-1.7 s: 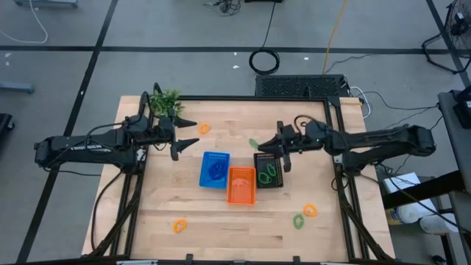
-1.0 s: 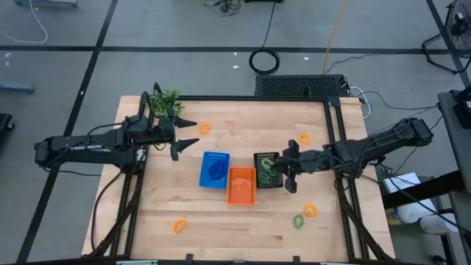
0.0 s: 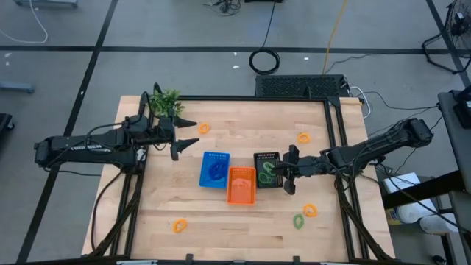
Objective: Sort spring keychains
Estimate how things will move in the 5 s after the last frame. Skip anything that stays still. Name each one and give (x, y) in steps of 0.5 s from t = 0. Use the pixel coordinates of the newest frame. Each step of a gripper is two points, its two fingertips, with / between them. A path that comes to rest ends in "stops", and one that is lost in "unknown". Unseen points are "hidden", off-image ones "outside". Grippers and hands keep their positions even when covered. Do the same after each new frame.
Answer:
robot's right gripper: (272, 170)/(272, 170) (269, 173)/(269, 173) (269, 170)/(269, 170) (269, 170)/(269, 170) (269, 170)/(269, 170) (268, 172)/(270, 168) (264, 184)/(264, 178) (284, 204)/(285, 198) (292, 218)/(294, 213) (298, 219)/(299, 213) (301, 213)/(302, 208)

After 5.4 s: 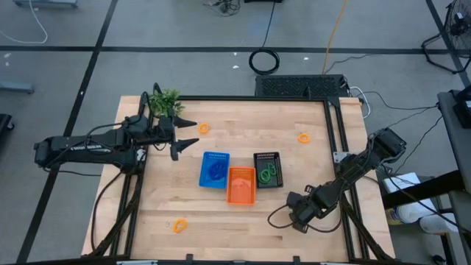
green spring keychain: hidden hidden hidden (286, 204) (277, 198) (270, 182) (267, 176) (266, 173) stops
robot's right gripper: (304, 205)/(304, 204) (303, 203)/(303, 203) (299, 203)/(299, 203) (286, 197)/(286, 197) (277, 192)/(277, 192) (273, 180)/(273, 180) (271, 172)/(271, 172) (266, 164)/(266, 164) (269, 166)/(269, 166) (268, 167)/(270, 164) (269, 156)/(272, 150)

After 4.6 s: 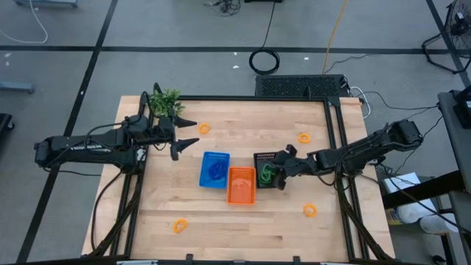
orange spring keychain: (303, 138) hidden hidden hidden hidden hidden hidden hidden (247, 150) (245, 153) (242, 156)
robot's left gripper: (197, 123)/(199, 139) (197, 123)/(199, 139) (197, 123)/(199, 139) (197, 123)/(199, 139) (197, 123)/(199, 139) (197, 123)/(199, 139) (197, 123)/(199, 139) (197, 122)/(199, 137) (197, 122)/(199, 137) (209, 132)/(210, 145) (230, 142)/(229, 158)
robot's right gripper: (267, 168)/(269, 163) (274, 149)/(278, 144) (301, 140)/(306, 137) (299, 140)/(302, 137) (298, 143)/(301, 140) (301, 143)/(301, 143) (289, 134)/(289, 134) (265, 130)/(265, 130) (249, 152)/(249, 152) (243, 158)/(243, 158) (243, 159)/(243, 159)

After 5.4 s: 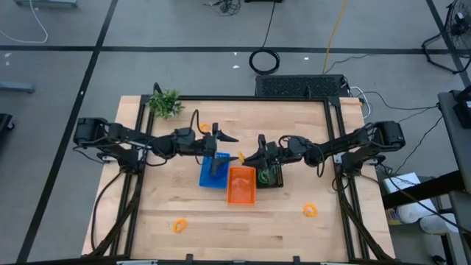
orange spring keychain: (241, 158) (237, 158) (235, 159) (234, 161) (234, 163) (231, 164) (225, 164) (226, 171) (234, 180) (238, 185) (240, 185)
robot's left gripper: (239, 142)/(239, 158) (239, 143)/(238, 159) (238, 142)/(238, 157) (238, 142)/(239, 158) (239, 151)/(238, 161) (238, 161)/(238, 163) (229, 159)/(229, 160) (227, 165)/(227, 165) (242, 179)/(242, 180) (244, 179)/(243, 183) (243, 170)/(241, 181)
robot's right gripper: (242, 162)/(242, 162) (241, 161)/(241, 161) (232, 165)/(232, 165) (232, 166)/(232, 165) (232, 169)/(232, 168) (233, 169)/(232, 168) (240, 169)/(238, 160) (261, 162)/(258, 152) (261, 156)/(259, 146) stops

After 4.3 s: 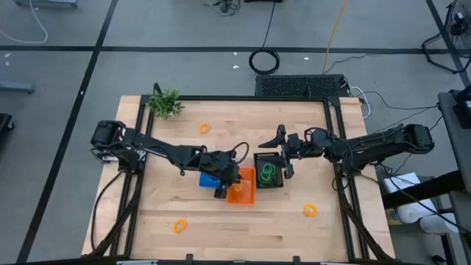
orange spring keychain: (310, 211) (310, 211) (310, 211) (310, 211) hidden hidden hidden hidden hidden hidden (298, 202)
robot's left gripper: (243, 180)/(242, 182) (243, 175)/(242, 183) (235, 156)/(232, 169) (213, 136)/(212, 149) (210, 132)/(209, 145) stops
robot's right gripper: (261, 157)/(259, 146) (261, 156)/(259, 146) (261, 155)/(260, 146) (265, 176)/(264, 166) (292, 204)/(295, 197) (300, 213)/(305, 206) (304, 217)/(310, 210) (303, 219)/(308, 213) (308, 212)/(311, 210) (310, 210)/(311, 209) (300, 208)/(300, 208)

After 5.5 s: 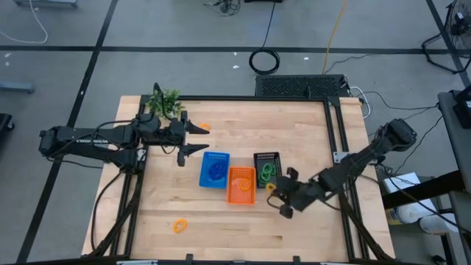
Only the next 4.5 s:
orange spring keychain: (272, 188) (253, 185) (245, 185) (244, 187) stops
robot's right gripper: (274, 195)/(274, 195) (248, 189)/(248, 188) (246, 188)/(246, 187) (246, 188)/(246, 186) (245, 186)/(245, 179) (262, 177)/(262, 169) (282, 155)/(284, 149) (288, 153)/(288, 147) (292, 147)/(293, 140) (295, 151)/(296, 144)

